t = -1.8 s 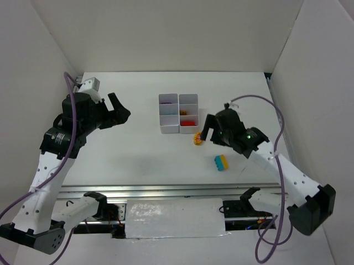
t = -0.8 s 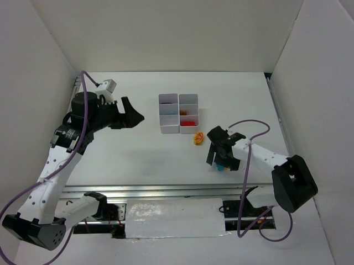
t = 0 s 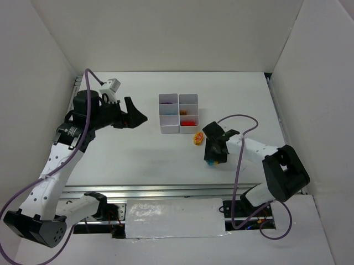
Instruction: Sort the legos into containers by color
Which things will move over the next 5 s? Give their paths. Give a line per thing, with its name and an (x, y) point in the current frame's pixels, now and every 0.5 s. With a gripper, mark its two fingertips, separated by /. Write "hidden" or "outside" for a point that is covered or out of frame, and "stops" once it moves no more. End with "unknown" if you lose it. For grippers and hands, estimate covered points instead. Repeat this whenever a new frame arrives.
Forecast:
teal lego brick: (211, 158) (180, 129) (171, 122) (169, 121) (170, 121) (170, 121) (168, 123) (169, 123) (165, 118) (137, 106) (121, 108)
flat yellow lego brick: (216, 157) hidden hidden hidden hidden (176, 119) (174, 123) (177, 122) (185, 116) (178, 116) hidden
robot's left gripper: (132, 116)/(147, 117) (153, 118)/(163, 115) (162, 117)/(171, 114) (168, 119)/(174, 116) (173, 117)/(176, 116) (172, 115)/(171, 116) (172, 118)/(170, 120) (172, 117)/(171, 119) (166, 113)/(165, 116) (134, 90)/(139, 88) (114, 108)/(121, 103)
robot's right gripper: (208, 161)/(217, 162) (178, 136)/(188, 136) (168, 123)/(178, 124) (167, 125)/(178, 125) (164, 126)/(181, 126) (177, 123)/(183, 121) (172, 123)/(174, 122) (177, 122)/(178, 121) (184, 117)/(186, 116) (182, 117)/(187, 115) (165, 119)/(168, 114)

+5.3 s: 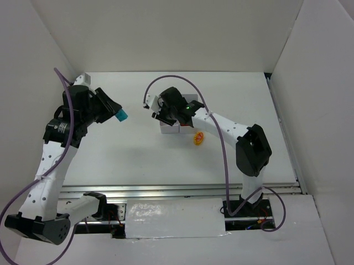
teal lego brick: (120, 114) (120, 117) (122, 117) (124, 117) (146, 110) (163, 104) (168, 104) (168, 104) (168, 106) (167, 112) (167, 113)
robot's left gripper: (114, 110)/(120, 106) (114, 113)/(121, 109) (115, 112)/(122, 109) (118, 112)/(124, 109) (146, 107)/(151, 105) (159, 101)/(164, 99) (162, 98)/(167, 96) (162, 99)/(168, 97) (162, 98)/(168, 97) (160, 102)/(169, 99) (147, 87)/(163, 82)
robot's right gripper: (164, 120)/(166, 114) (167, 120)/(169, 114) (169, 123)/(172, 114) (168, 119)/(173, 109) (203, 96)/(222, 92) (210, 120)/(227, 118) (210, 124)/(228, 120) (211, 124)/(228, 119) (211, 125)/(228, 120) (212, 125)/(229, 119) (207, 124)/(224, 126)

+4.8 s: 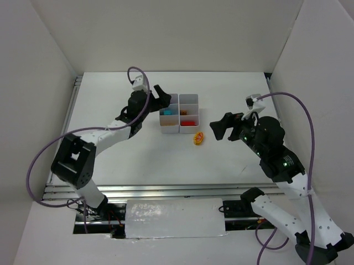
rounded yellow lego with orange print: (198, 138) (198, 138) (198, 138) (198, 138) (200, 139) (188, 132) (168, 120) hidden hidden hidden hidden
robot's left gripper: (155, 99)/(170, 95) (127, 104)/(145, 99) (116, 122)/(135, 117) (116, 124)/(135, 122) (118, 124)/(137, 122) (119, 123)/(138, 122) (117, 120)/(137, 119) (115, 120)/(134, 118) (114, 120)/(133, 119) stops
robot's right gripper: (211, 122)/(229, 119) (206, 142)/(220, 147) (194, 141)/(207, 146) (193, 138)/(203, 142) (195, 139)/(203, 142) (194, 134)/(203, 136) (165, 127)/(172, 123) (174, 118)/(178, 111) (174, 125)/(177, 117) (170, 124)/(173, 116) (171, 127)/(174, 120)

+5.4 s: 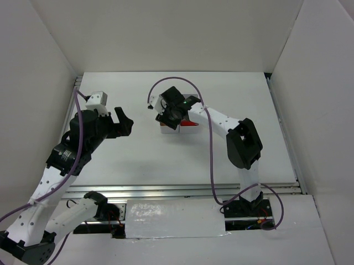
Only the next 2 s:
robot's left gripper: (112, 121)/(132, 121) (112, 121)/(132, 121) (110, 120)/(130, 119) (86, 103)/(107, 95) (88, 116)/(109, 108)
robot's right gripper: (170, 127)/(173, 119) (168, 131)/(174, 116) (170, 120)/(183, 107) (233, 100)/(254, 106) (272, 118)/(294, 129)

